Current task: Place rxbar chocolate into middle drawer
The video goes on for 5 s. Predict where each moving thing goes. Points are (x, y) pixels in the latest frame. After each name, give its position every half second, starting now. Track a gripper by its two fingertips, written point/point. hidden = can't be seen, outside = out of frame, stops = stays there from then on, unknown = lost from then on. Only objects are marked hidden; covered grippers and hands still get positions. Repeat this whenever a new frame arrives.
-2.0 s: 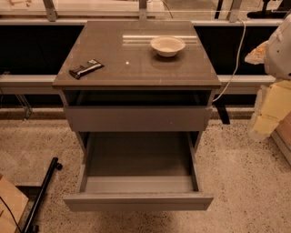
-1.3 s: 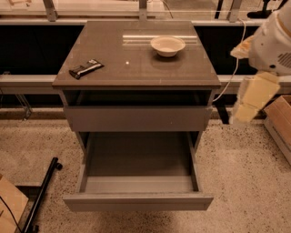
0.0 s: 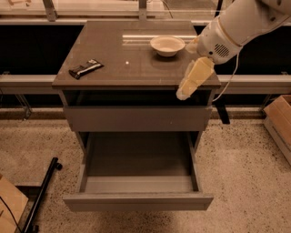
robot gripper: (181, 97)/(186, 47) (152, 96)/(159, 52) (128, 90)/(138, 53) (112, 85)/(124, 52) (103, 82)/(116, 50) (94, 80)/(109, 47) (83, 79)/(98, 46) (76, 80)/(91, 48) (74, 80)/(87, 51) (74, 78)/(84, 56) (74, 76)/(81, 61)

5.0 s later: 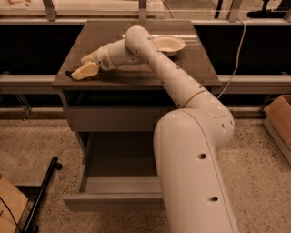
robot gripper: (74, 76)/(81, 61) (73, 76)/(81, 62) (73, 76)/(80, 63) (73, 76)/(80, 63) (73, 76)/(80, 63) (73, 76)/(80, 63) (73, 76)/(80, 63) (73, 76)/(81, 61) (73, 76)/(85, 58) (74, 75)/(87, 57) (76, 72)/(84, 62)

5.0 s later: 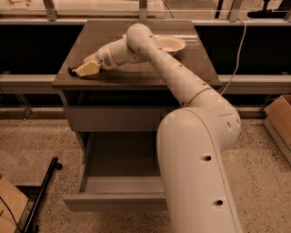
black rxbar chocolate bar: (85, 68) (84, 64) (82, 61) (84, 67) (90, 86) (95, 106) (96, 112) (108, 119) (120, 125) (128, 131) (127, 134)
robot gripper: (76, 72)/(84, 62) (72, 67)/(80, 59) (69, 65)/(78, 56) (70, 72)/(79, 63) (76, 91)/(85, 82) (81, 111)/(92, 100) (82, 117)/(93, 107) (95, 123)/(106, 113) (108, 129)/(119, 119) (118, 134)/(128, 125) (117, 136)/(127, 128)

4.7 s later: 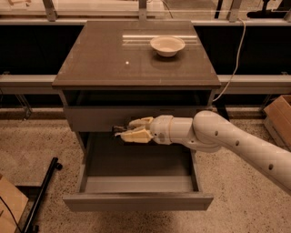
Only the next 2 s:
black rxbar chocolate bar: (126, 132) (127, 134) (130, 140) (135, 147) (140, 154)
robot gripper: (117, 135)/(126, 126) (117, 137)/(127, 128) (121, 142)/(130, 134) (127, 149)/(135, 142) (133, 157)/(140, 150)

